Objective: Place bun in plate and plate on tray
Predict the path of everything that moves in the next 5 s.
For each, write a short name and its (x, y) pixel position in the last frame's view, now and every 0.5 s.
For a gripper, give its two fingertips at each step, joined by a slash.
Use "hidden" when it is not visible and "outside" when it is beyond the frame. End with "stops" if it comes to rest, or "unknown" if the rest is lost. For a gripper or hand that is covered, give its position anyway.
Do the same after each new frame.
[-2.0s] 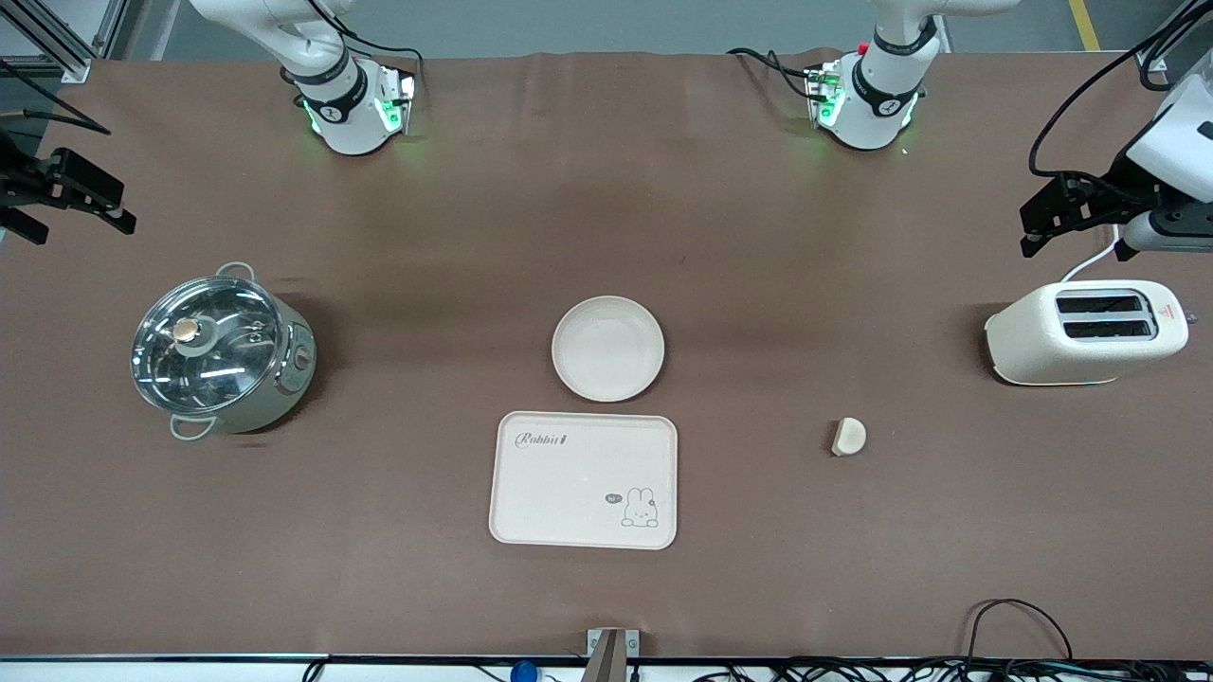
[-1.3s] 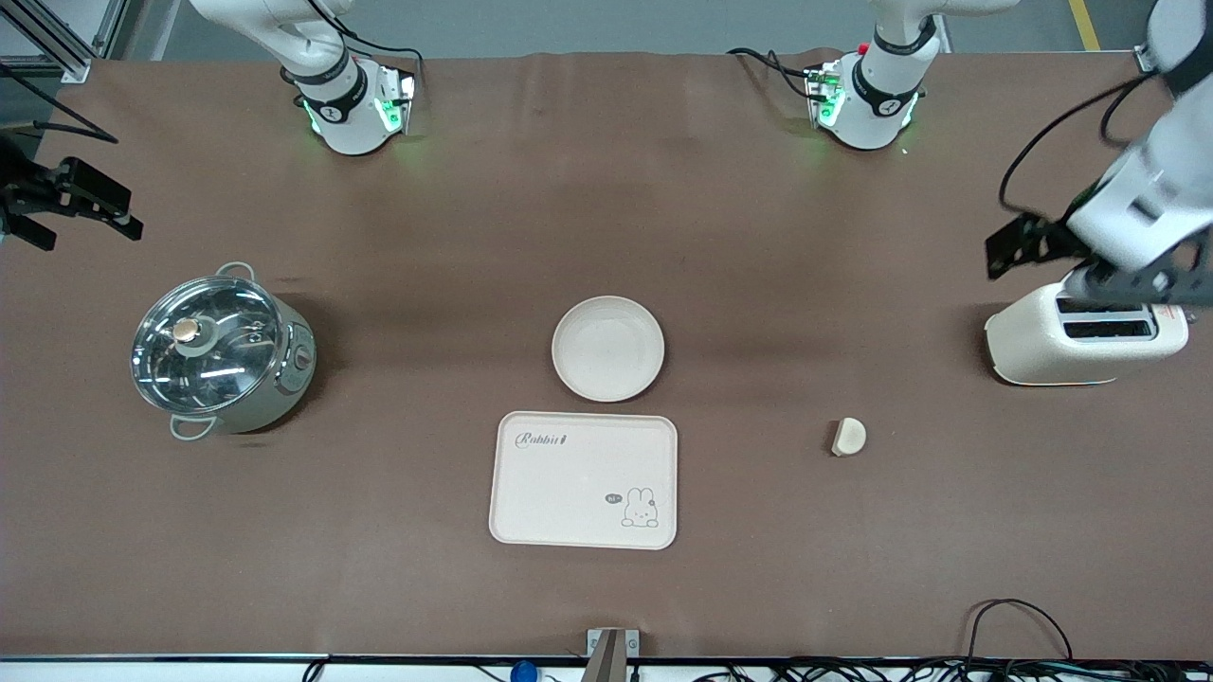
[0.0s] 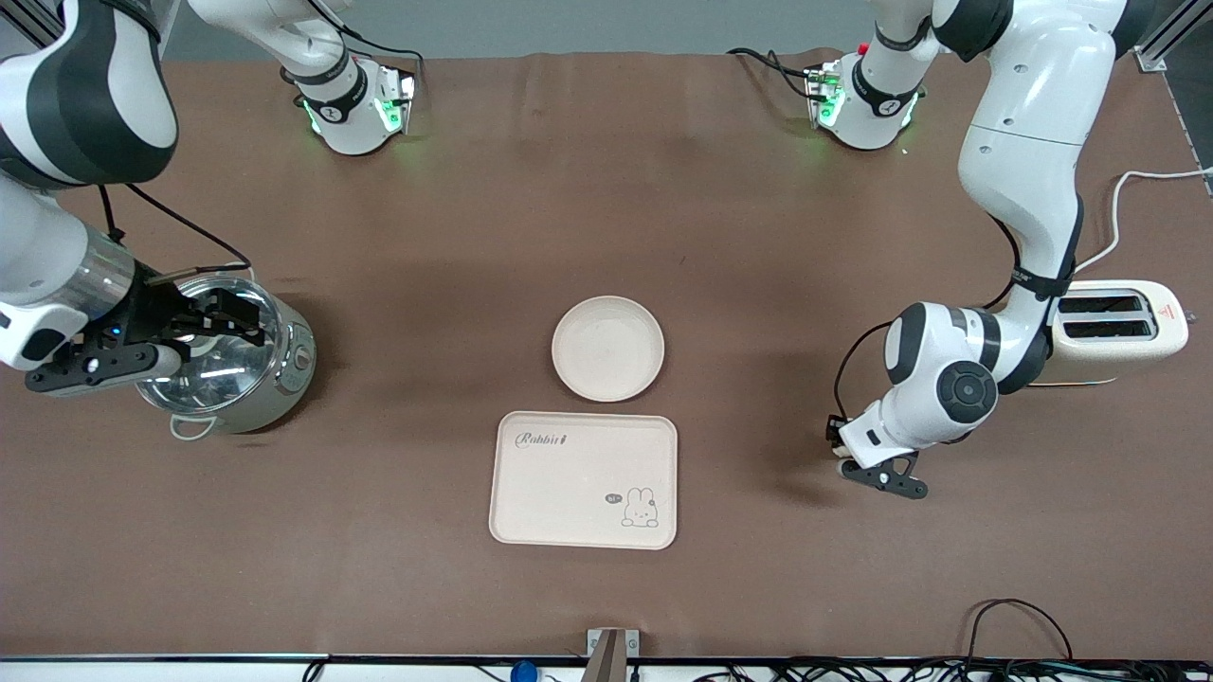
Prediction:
robot's left gripper: (835, 443)/(862, 451) (812, 435)/(817, 436) (675, 364)/(680, 363) (602, 343)/(626, 336) (599, 358)/(647, 345) (706, 397)/(764, 393) (869, 395)/(940, 399) (1045, 287)/(1133, 292) (1051, 268)/(1135, 272) (1057, 275)/(1141, 279) (1057, 273)/(1144, 278)
robot's right gripper: (191, 355)/(259, 340) (228, 365)/(296, 350) (272, 378)/(338, 367) (309, 393)/(373, 383) (315, 395)/(379, 385) (359, 409)/(420, 397) (442, 395)/(497, 379) (490, 381)/(532, 365) (519, 376)/(552, 361) (542, 369)/(568, 357) (550, 367)/(568, 358)

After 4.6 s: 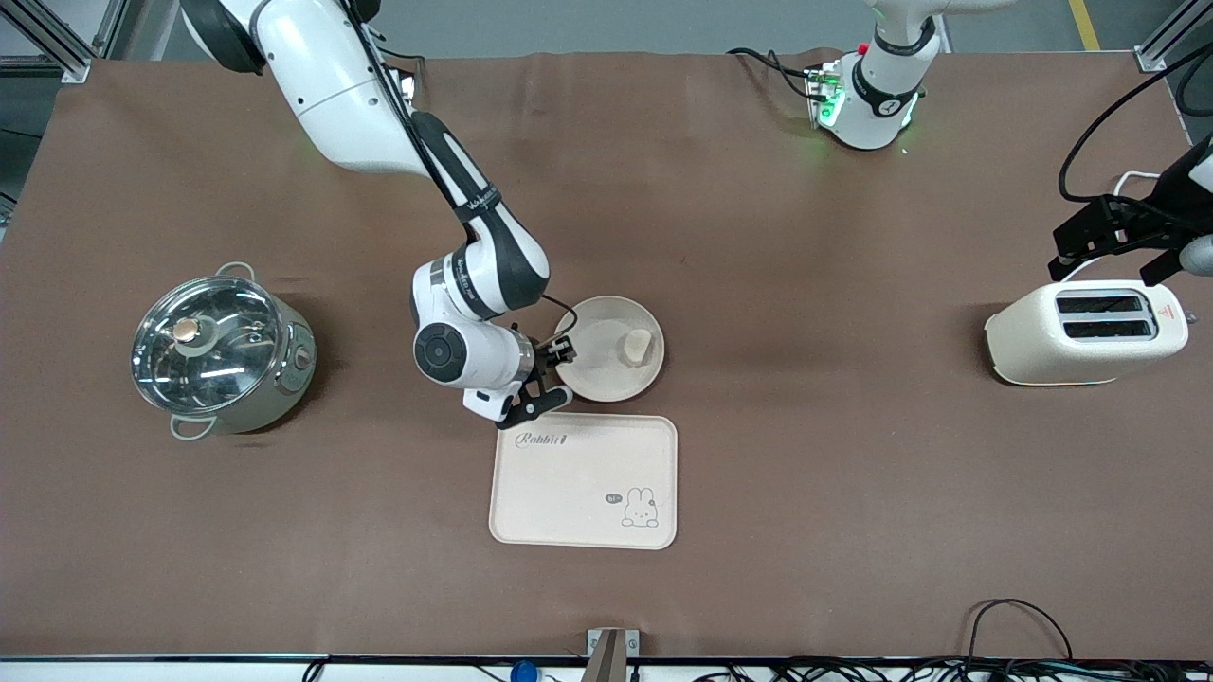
small white bun: (637, 347) (637, 347) (638, 346) (640, 345) (642, 348) (622, 389) (605, 457) (614, 489) stops
round cream plate: (608, 349) (608, 349) (609, 348) (610, 347) (612, 350) (592, 385) (573, 449) (584, 478) stops
robot's right gripper: (544, 369)/(569, 357) (551, 367)/(569, 358) (557, 366)/(570, 360) (560, 365)/(567, 362) (561, 366)/(563, 365) (527, 394)/(529, 394) (519, 454)/(521, 454) (530, 473)/(532, 472) (528, 473)/(536, 473) (451, 472)/(496, 467) (275, 429)/(336, 415)

